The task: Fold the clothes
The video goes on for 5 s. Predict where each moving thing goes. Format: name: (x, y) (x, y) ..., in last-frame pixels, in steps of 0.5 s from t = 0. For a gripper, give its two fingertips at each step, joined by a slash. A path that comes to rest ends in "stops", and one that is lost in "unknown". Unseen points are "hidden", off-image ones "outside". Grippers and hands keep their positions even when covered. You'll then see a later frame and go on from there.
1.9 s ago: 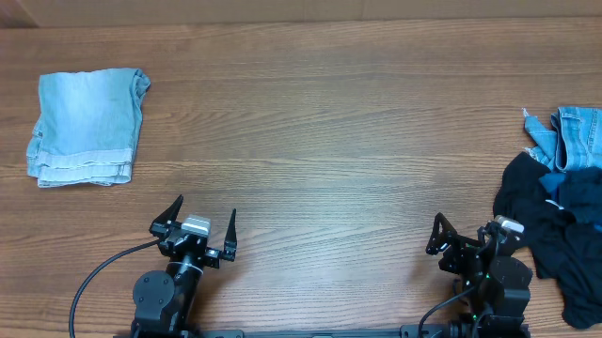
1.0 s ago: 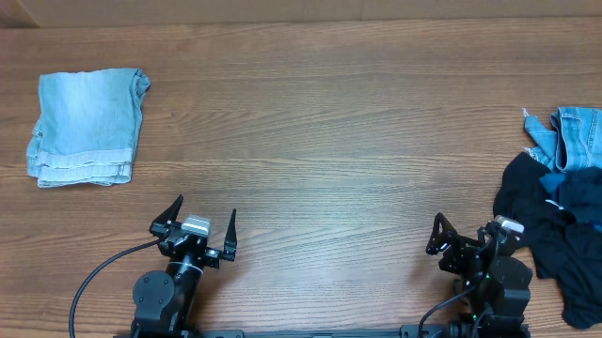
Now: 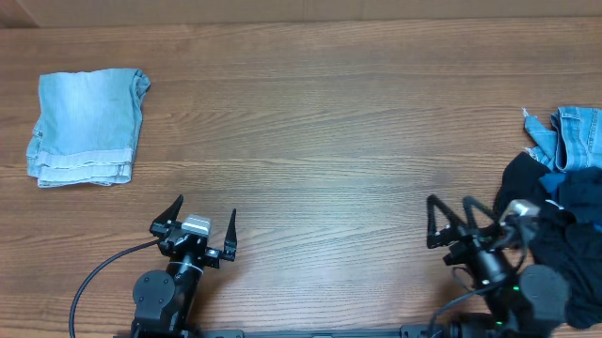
dark navy t-shirt: (581, 221) (581, 221) (581, 221) (585, 218) (495, 128) (408, 156) (388, 163) stops
robot's left gripper: (182, 198)/(232, 209) (182, 198)/(232, 209) (182, 198)/(232, 209) (182, 198)/(232, 209) (182, 198)/(232, 209) (182, 198)/(232, 209) (182, 198)/(232, 209) (204, 205)/(249, 220) (216, 170)/(258, 172) (263, 180)/(307, 192) (267, 181)/(311, 194)
robot's right gripper: (434, 193)/(466, 196) (490, 117)/(525, 152) (587, 184)/(596, 220) (599, 183)/(599, 183) (458, 78)/(458, 78) (303, 118)/(325, 119) (319, 145)/(356, 146) (322, 143)/(362, 144) (322, 146)/(364, 147) stops

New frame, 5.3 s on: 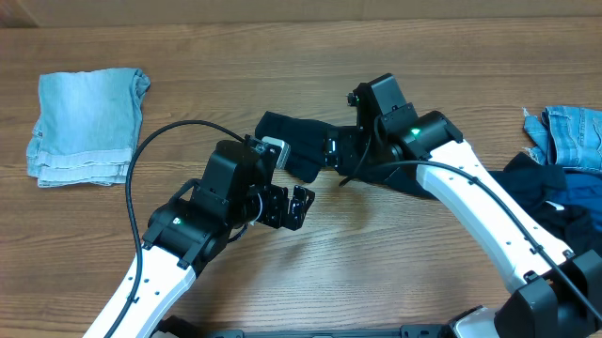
dark navy t-shirt: (388, 162) (388, 162) (388, 162) (388, 162) (388, 163) (375, 164) (339, 167) (339, 168) (339, 168) (342, 160) (346, 157)
robot's left gripper: (266, 181)/(310, 194) (267, 180)/(311, 192) (267, 182)/(311, 190) (267, 192)/(310, 192) (289, 163)/(322, 162) (287, 129)/(287, 129) (216, 102)/(216, 102) (215, 109)/(215, 109) (215, 109)/(215, 109) (204, 93)/(207, 93) (154, 91)/(154, 91)
robot's right gripper: (325, 148)/(369, 149) (344, 130)/(390, 135) (344, 130)/(390, 134) (343, 129)/(389, 133) (344, 131)/(390, 135) (357, 134)/(405, 139) (420, 123)/(469, 139) (443, 160)/(471, 176) (442, 161)/(465, 177) (482, 132)/(482, 132) (509, 94)/(509, 94)

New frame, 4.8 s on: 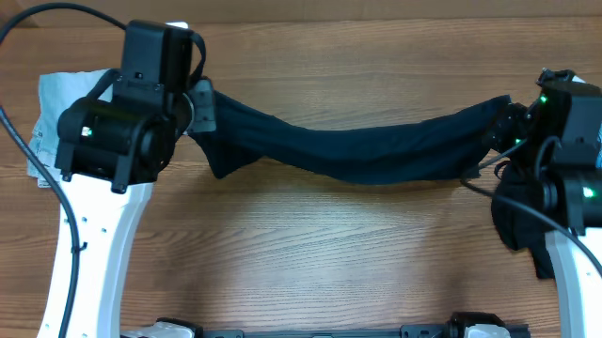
dark navy t-shirt: (346, 148) (346, 171) (338, 172) (330, 173) (322, 175) (322, 174) (323, 166) (315, 154) (321, 154) (320, 156) (323, 158)
robot's left gripper: (184, 97)/(185, 97) (114, 120)/(114, 120) (151, 111)/(151, 111) (146, 80)/(195, 73) (226, 111)/(241, 112) (237, 130)/(255, 131) (242, 82)/(244, 82) (206, 108)/(225, 110) (207, 169)/(214, 169) (198, 183)/(203, 182) (237, 119)/(240, 119)
robot's right gripper: (501, 114)/(501, 114) (555, 121)/(555, 121) (522, 118)/(522, 118) (455, 75)/(492, 94) (420, 144)/(420, 144) (393, 153)/(394, 153) (396, 168)/(396, 168) (398, 163)/(399, 163) (417, 205)/(417, 205) (450, 192)/(454, 195) (394, 203)/(402, 205)

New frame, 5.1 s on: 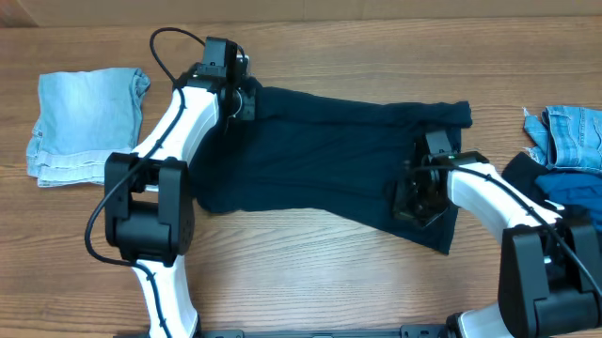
dark navy t-shirt: (324, 159) (325, 161) (322, 161) (322, 161) (320, 164) (319, 169) (322, 172) stops
robot's left gripper: (241, 110)/(245, 110) (243, 100)/(248, 100) (221, 98)/(233, 98) (225, 179)/(225, 179) (217, 197)/(220, 197) (215, 154)/(224, 153) (207, 158)/(216, 157) (236, 185)/(245, 184) (234, 240)/(254, 231) (236, 239)/(236, 239) (220, 220)/(233, 213)
robot's right gripper: (397, 215)/(401, 216) (404, 250)/(404, 250) (399, 200)/(409, 204) (396, 183)/(424, 194) (411, 190)/(439, 204) (423, 248)/(423, 248) (450, 232)/(457, 240) (437, 192)/(460, 214) (429, 180)/(454, 199) stops

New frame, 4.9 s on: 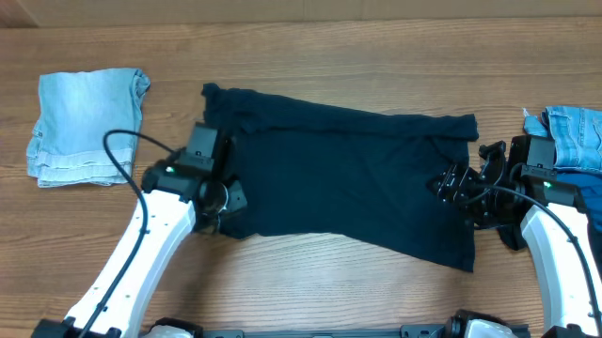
dark navy t-shirt: (324, 174) (324, 174) (326, 173) (327, 173) (327, 173) (329, 172) (337, 170) stops
robot's left gripper: (222, 207)/(234, 202) (229, 237)/(229, 237) (213, 180)/(215, 179) (210, 206)/(234, 199) (203, 234)/(226, 220) (212, 241)/(212, 241) (198, 177)/(198, 177) (204, 175)/(207, 173) (203, 170)/(211, 166) stops
robot's right gripper: (429, 184)/(454, 203) (429, 184)/(454, 203) (433, 188)/(459, 208) (439, 200)/(466, 223) (439, 200)/(466, 223) (439, 200)/(466, 223) (439, 200)/(466, 223) (438, 201)/(466, 225) (451, 225)/(473, 251) (452, 256)/(458, 264) (435, 246)/(453, 276)

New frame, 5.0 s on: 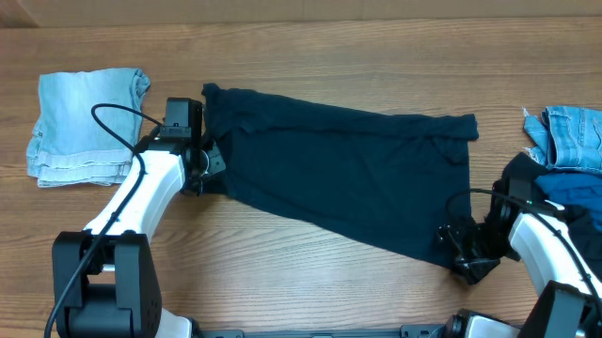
dark navy t-shirt: (337, 170) (336, 167) (334, 160) stops
robot's left gripper: (203, 170)/(211, 166) (203, 170)/(212, 167) (203, 171)/(212, 167) (203, 170)/(212, 167) (202, 171)/(213, 166) (213, 152)/(233, 148) (231, 190)/(251, 180) (243, 194)/(243, 194) (240, 181)/(245, 178) (231, 186)/(246, 179) (240, 182)/(240, 182)
robot's right gripper: (436, 243)/(454, 273) (444, 264)/(444, 264) (464, 211)/(464, 211) (449, 183)/(451, 185) (446, 166)/(462, 182) (436, 175)/(454, 194) (435, 176)/(454, 196) stops

